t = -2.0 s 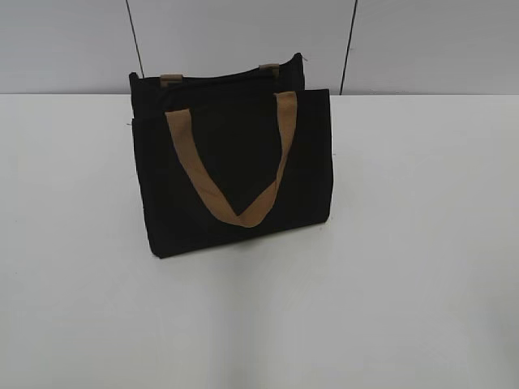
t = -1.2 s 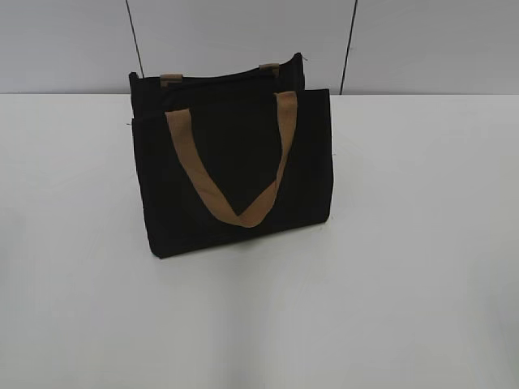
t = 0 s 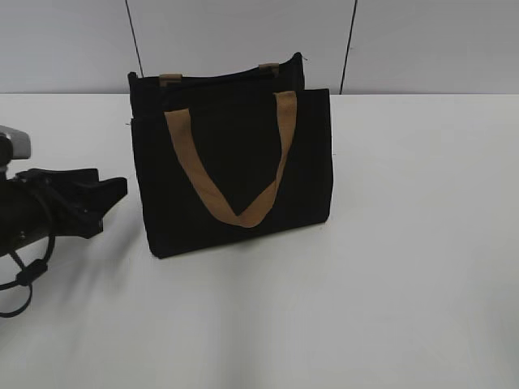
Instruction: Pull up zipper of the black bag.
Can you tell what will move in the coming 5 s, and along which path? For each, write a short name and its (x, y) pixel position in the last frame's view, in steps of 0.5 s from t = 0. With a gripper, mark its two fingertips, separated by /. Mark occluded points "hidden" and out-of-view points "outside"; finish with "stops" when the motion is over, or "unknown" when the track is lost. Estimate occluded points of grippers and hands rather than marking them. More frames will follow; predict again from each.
robot's left gripper: (92, 175)/(118, 184) (138, 179)/(158, 191) (145, 177)/(160, 188) (154, 182)/(167, 192) (157, 185)/(158, 186) (140, 151)/(140, 151) (97, 108)/(97, 108) (109, 143)/(122, 152) (134, 175)/(153, 187) (117, 163)/(137, 169) (137, 168)/(155, 177)

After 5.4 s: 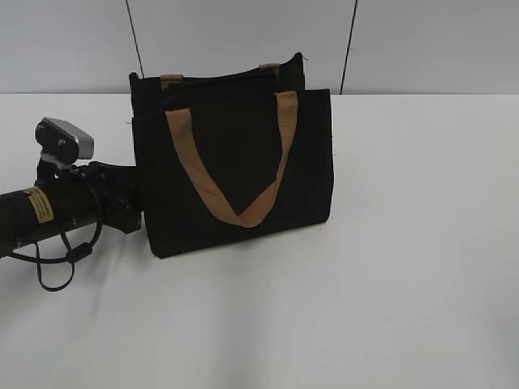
robot's left gripper: (147, 174)/(163, 185) (141, 173)/(157, 186) (137, 168)/(154, 181) (142, 175)/(156, 186) (154, 170)/(166, 181) (164, 178)/(167, 180) (119, 127)/(120, 128) (79, 39)/(81, 40) (71, 16)/(74, 18) (91, 12)/(93, 14) (89, 15)/(92, 17)
robot's right gripper: outside outside outside outside outside outside outside outside outside (490, 224)/outside (266, 122)/(285, 94)

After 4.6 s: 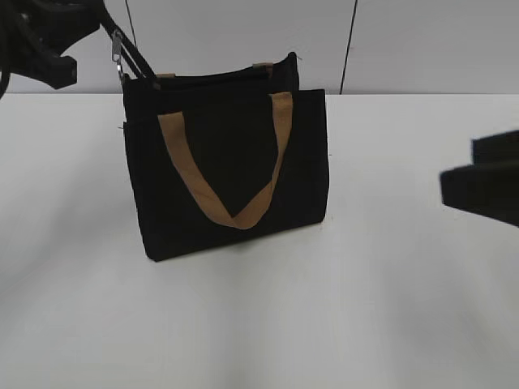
robot's left gripper: (91, 13)/(93, 15) (89, 16)/(91, 18) (84, 24)/(87, 25) (84, 24)/(86, 25) (86, 24)/(89, 26) (86, 24)/(89, 26) (86, 25)/(88, 27) (82, 32)/(84, 34) (54, 67)/(57, 68) (48, 75)/(51, 76) (45, 78)/(48, 79)
robot's right gripper: (443, 192)/(469, 158) (226, 113)/(245, 86) (120, 95)/(144, 77) (96, 111)/(118, 96) (104, 113)/(126, 99) (111, 104)/(132, 91) (108, 93)/(128, 84) (121, 80)/(121, 80) (113, 87)/(113, 87) (153, 84)/(153, 84) (200, 84)/(200, 84)

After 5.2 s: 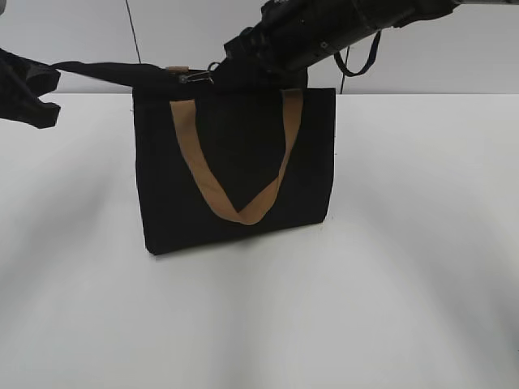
robot's left gripper: (48, 78)/(50, 79) (43, 82)/(45, 84) (42, 83)/(45, 84) (44, 93)/(76, 102) (38, 146)/(77, 156) outside outside stops
robot's right gripper: (224, 83)/(224, 83) (280, 82)/(280, 82) (306, 76)/(306, 76) (296, 89)/(324, 79) (310, 108)/(343, 106) (363, 186)/(397, 175) (498, 327)/outside outside stops

